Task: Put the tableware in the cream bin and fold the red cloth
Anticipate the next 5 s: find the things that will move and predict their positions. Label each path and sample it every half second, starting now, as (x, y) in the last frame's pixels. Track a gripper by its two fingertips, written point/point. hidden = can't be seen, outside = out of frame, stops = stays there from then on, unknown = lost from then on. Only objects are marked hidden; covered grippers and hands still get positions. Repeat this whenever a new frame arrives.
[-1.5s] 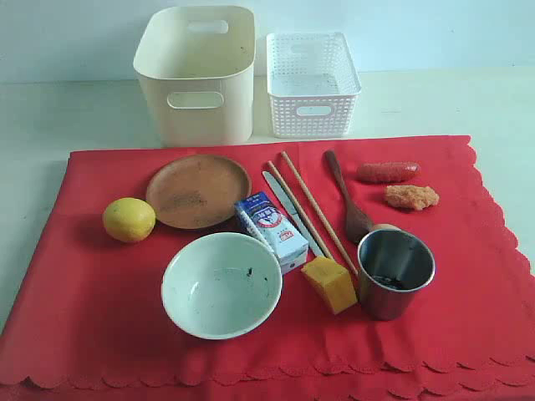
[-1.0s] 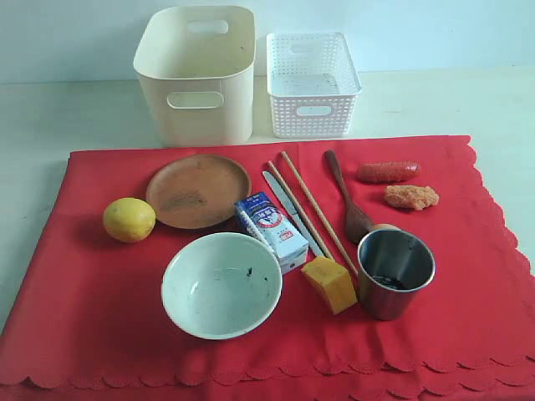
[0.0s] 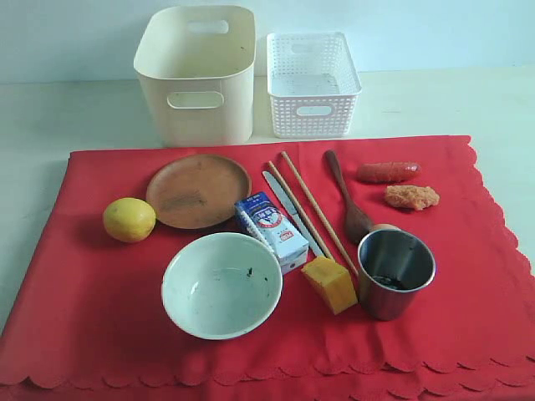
robot's right gripper: outside outside outside outside outside outside (526, 113)/(527, 113) (498, 122)/(499, 122) (466, 134)/(467, 134) (435, 141)/(445, 141) (414, 169)/(439, 162)

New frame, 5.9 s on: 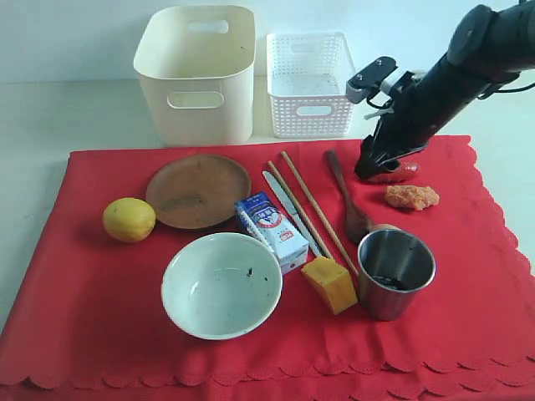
red sausage: (388, 172) (396, 176) (401, 166) (413, 111) (436, 58) (417, 20) (359, 20) (344, 49) (328, 77) (320, 98) (317, 113)
robot's right gripper: (358, 176)/(380, 156) (360, 186)/(378, 170) (363, 175)/(376, 163) (370, 106)/(385, 94) (385, 48)/(406, 38) outside (317, 2)/outside (298, 45)/(317, 42) (297, 66)/(315, 63) (290, 62)/(316, 58) (311, 25)/(344, 27)

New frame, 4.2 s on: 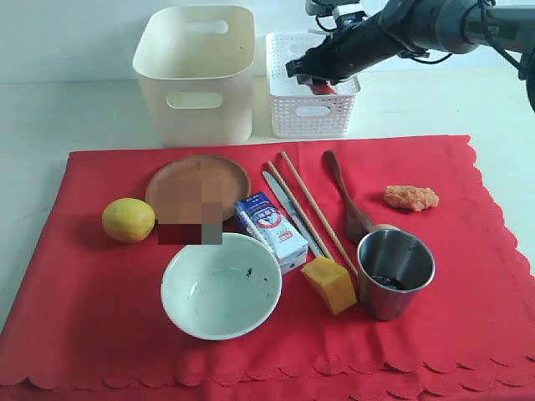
red sausage: (322, 89) (319, 104) (316, 116) stops
robot's right gripper: (297, 79)/(315, 76) (291, 49)/(318, 44) (325, 37)/(359, 40) (355, 28)/(394, 31) (394, 46)/(436, 40) (407, 113)/(447, 104) (404, 158)/(439, 143) (392, 189)/(422, 172) (386, 203)/(410, 183) (386, 212)/(407, 195) (388, 215)/(411, 200)

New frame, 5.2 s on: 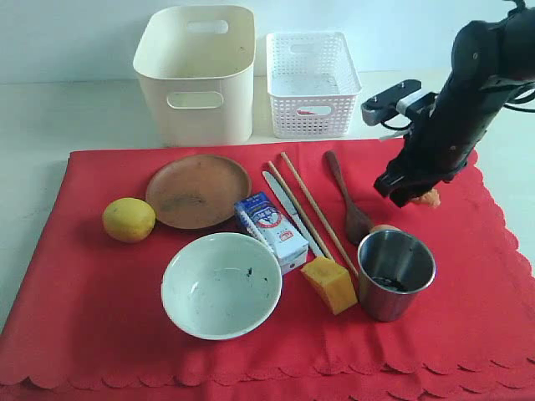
fried chicken nugget: (417, 193) (414, 143) (385, 100) (354, 60) (323, 44) (310, 76) (314, 97) (317, 109) stops
robot's right gripper: (393, 203)/(418, 189) (380, 143)/(411, 136) (347, 95)/(378, 97) (323, 47)/(354, 51) (296, 32)/(322, 37) (287, 76)/(311, 79) (295, 91)/(318, 93) (287, 64)/(324, 66) (287, 15)/(326, 20) outside outside

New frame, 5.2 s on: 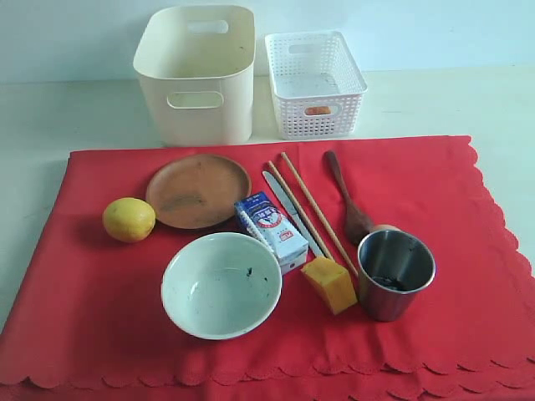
blue and white milk carton: (271, 232) (271, 232) (271, 232) (271, 232) (271, 232) (271, 232) (271, 232) (271, 232) (271, 232) (276, 230) (275, 152)
robot's right gripper: outside outside (357, 20)/(406, 22) (340, 92)/(384, 94) (269, 128)/(312, 117) (238, 207)/(280, 185) (225, 203)/(271, 183) (235, 228)/(279, 208) (236, 228)/(278, 209) (242, 237)/(277, 223) (229, 156)/(268, 144)

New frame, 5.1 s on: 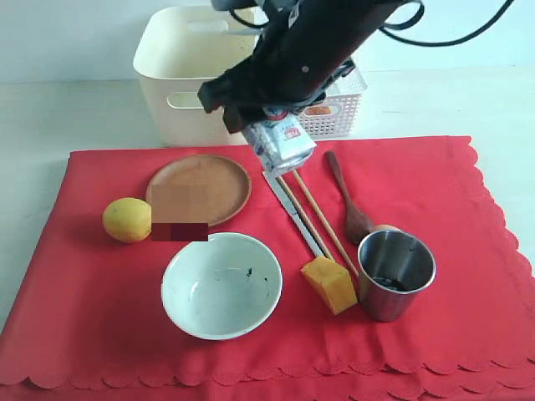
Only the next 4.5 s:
fried chicken nugget: (317, 109) (317, 109) (317, 109) (317, 109) (317, 109) (317, 109) (314, 108) (310, 106) (303, 104) (303, 104)
blue and white milk carton: (274, 132) (299, 49) (319, 15) (327, 21) (325, 53) (322, 79) (320, 87) (321, 85) (330, 86) (330, 86)
robot's right gripper: (227, 124)/(269, 112) (250, 18)/(300, 10) outside outside (304, 25)/(338, 25) (299, 66)/(329, 63) (297, 72)/(327, 68) (292, 29)/(336, 22) (320, 6)/outside outside

